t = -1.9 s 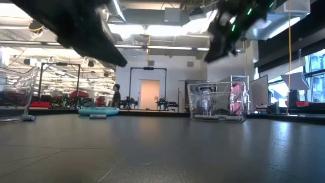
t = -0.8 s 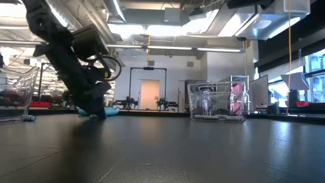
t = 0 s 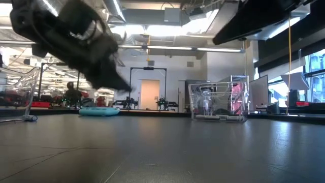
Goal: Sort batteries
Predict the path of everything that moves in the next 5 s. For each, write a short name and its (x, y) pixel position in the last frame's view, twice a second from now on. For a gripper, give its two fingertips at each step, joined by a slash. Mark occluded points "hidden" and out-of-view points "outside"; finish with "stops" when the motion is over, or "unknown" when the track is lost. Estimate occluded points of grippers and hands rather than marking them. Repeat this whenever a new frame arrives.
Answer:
grey battery: (126, 91) (127, 32) (126, 33) (124, 37) (122, 38) (125, 42) (151, 39) (190, 42) (204, 76) (219, 110) (221, 117)
left gripper: (128, 93)/(131, 90) (129, 31)/(132, 26) (129, 32)/(131, 27) (127, 35)/(129, 31) (126, 36)/(128, 33) (127, 39)/(130, 35) (127, 59)/(130, 55) (125, 84)/(128, 80) (125, 84)/(128, 80) (126, 84)/(128, 80) (125, 76)/(127, 72)
right gripper: (213, 40)/(216, 44) (156, 19)/(162, 25) (127, 23)/(135, 38) (127, 30)/(128, 41) (126, 31)/(125, 41) (129, 33)/(130, 43) (153, 31)/(156, 36) (190, 33)/(193, 36) (202, 66)/(205, 69) (214, 99)/(217, 101) (215, 88)/(218, 90)

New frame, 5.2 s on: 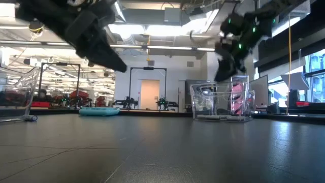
clear bin with copper-black batteries: (12, 95) (12, 95) (11, 95) (3, 94) (6, 94) (2, 90) stops
left gripper: (124, 72)/(126, 68) (68, 79)/(73, 78) (48, 100)/(53, 100) (26, 106)/(33, 105) (28, 106)/(45, 105) (38, 92)/(50, 93) (47, 94)/(59, 94) (40, 102)/(53, 102) (35, 104)/(39, 102) (25, 116)/(28, 114) (41, 120)/(43, 118)
right gripper: (214, 80)/(217, 82) (202, 28)/(203, 35) (202, 13)/(203, 18) (202, 11)/(204, 16) (202, 11)/(204, 16) (202, 11)/(204, 16) (202, 11)/(204, 16) (202, 12)/(204, 17) (203, 13)/(205, 18) (204, 15)/(206, 20) (205, 16)/(207, 21)

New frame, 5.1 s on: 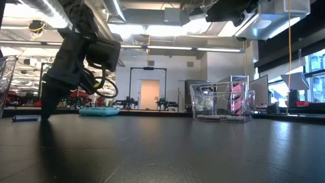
grey and blue battery: (26, 118) (25, 118) (23, 118) (60, 116) (126, 107) (152, 99) (164, 116) (173, 115) (173, 118) (173, 121) (175, 110)
left gripper: (44, 121)/(46, 119) (36, 121)/(38, 119) (28, 122)/(30, 120) (61, 119)/(64, 117) (128, 107)/(130, 105) (154, 100)/(157, 97) (167, 117)/(169, 115) (170, 113)/(172, 110) (139, 95)/(143, 92) (108, 78)/(113, 74) (87, 67)/(93, 63)
right gripper: (205, 16)/(207, 21) (205, 16)/(207, 21) (205, 16)/(207, 21) (205, 16)/(207, 21) (206, 24)/(208, 29) (212, 47)/(214, 52) (221, 70)/(224, 74) (218, 82)/(221, 86) (198, 98)/(201, 101) (179, 114)/(182, 117) (171, 109)/(174, 113)

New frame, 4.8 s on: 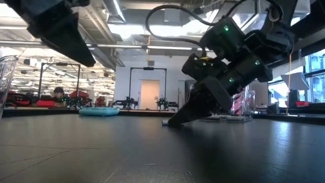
grey battery: (221, 117) (221, 117) (221, 117) (221, 117) (221, 117) (221, 117) (221, 117) (228, 117) (237, 117) (247, 116) (255, 116)
grey and blue battery: (173, 123) (180, 90) (204, 51) (225, 99) (225, 107) (224, 115) (224, 116) (230, 116) (238, 116) (246, 116) (252, 116)
clear bin with grey batteries: (222, 101) (222, 101) (222, 101) (222, 101) (222, 101) (221, 102) (221, 102) (229, 101) (238, 101) (247, 101) (255, 101)
left gripper: (90, 67)/(95, 64) (83, 66)/(91, 62) (85, 66)/(92, 61) stops
right gripper: (168, 123)/(171, 127) (176, 89)/(178, 92) (200, 50)/(203, 53) (222, 99)/(225, 101) (220, 90)/(224, 92) (218, 82)/(224, 84) (212, 84)/(215, 86) (228, 91)/(231, 92) (245, 92)/(248, 93) (261, 92)/(264, 93) (272, 92)/(276, 93)

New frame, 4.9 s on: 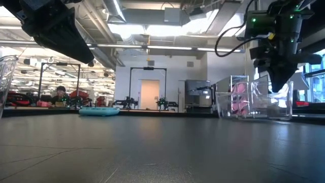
clear bin with copper-black batteries: (2, 87) (2, 87) (2, 87) (2, 87) (2, 87) (2, 87) (4, 91) (27, 91) (72, 90) (139, 92) (163, 97)
left gripper: (86, 65)/(94, 59) (86, 65)/(94, 59) (89, 51)/(95, 47) outside outside outside outside outside (96, 74)/(99, 72) (156, 79)/(159, 77) (180, 93)/(183, 91)
right gripper: (273, 92)/(277, 93) (268, 93)/(272, 94) (246, 67)/(250, 69) (218, 26)/(235, 27) (208, 28)/(216, 31) (203, 29)/(206, 33) (205, 33)/(208, 37) (221, 34)/(224, 37) (243, 29)/(246, 33) (253, 35)/(257, 39) (250, 33)/(254, 37)

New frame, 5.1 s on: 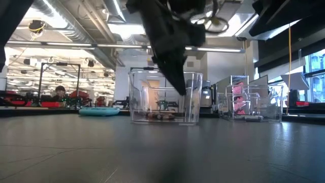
grey battery: (252, 117) (252, 117) (252, 117) (252, 117) (252, 117) (255, 117) (259, 117) stops
clear bin with grey batteries: (251, 103) (251, 103) (251, 103) (251, 103) (251, 103) (255, 103) (259, 103) stops
clear bin with copper-black batteries: (165, 98) (165, 98) (165, 98) (176, 99) (190, 100) (201, 101) (206, 102) (205, 101) stops
left gripper: (182, 96)/(185, 94) (180, 74)/(184, 72) outside outside (60, 55)/(66, 43) (61, 57)/(66, 44) stops
right gripper: (249, 33)/(252, 37) (220, 47)/(224, 51) (185, 66)/(188, 70) (189, 77)/(193, 80) (204, 86)/(207, 88) (218, 92)/(221, 93) (224, 94)/(228, 95) (217, 87)/(221, 88) (213, 87)/(217, 89) (213, 81)/(217, 82) (218, 80)/(223, 81)

